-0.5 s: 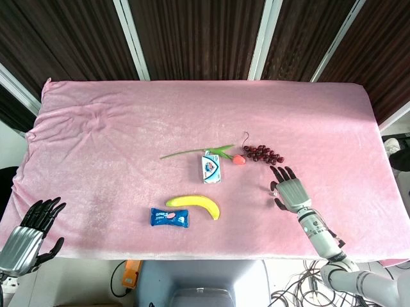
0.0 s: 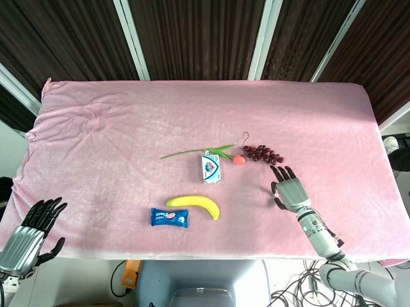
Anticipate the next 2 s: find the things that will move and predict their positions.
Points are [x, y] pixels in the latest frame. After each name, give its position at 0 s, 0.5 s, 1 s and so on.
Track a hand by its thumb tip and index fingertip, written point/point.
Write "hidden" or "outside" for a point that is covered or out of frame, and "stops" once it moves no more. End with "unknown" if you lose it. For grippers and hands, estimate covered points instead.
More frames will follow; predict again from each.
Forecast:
small white die: [276, 194] [276, 194] [250, 185] [208, 194] [202, 196]
right robot hand: [275, 198]/[274, 192] [275, 197]/[275, 191] [254, 186]/[247, 168] [274, 201]/[274, 163] [302, 218]/[302, 177]

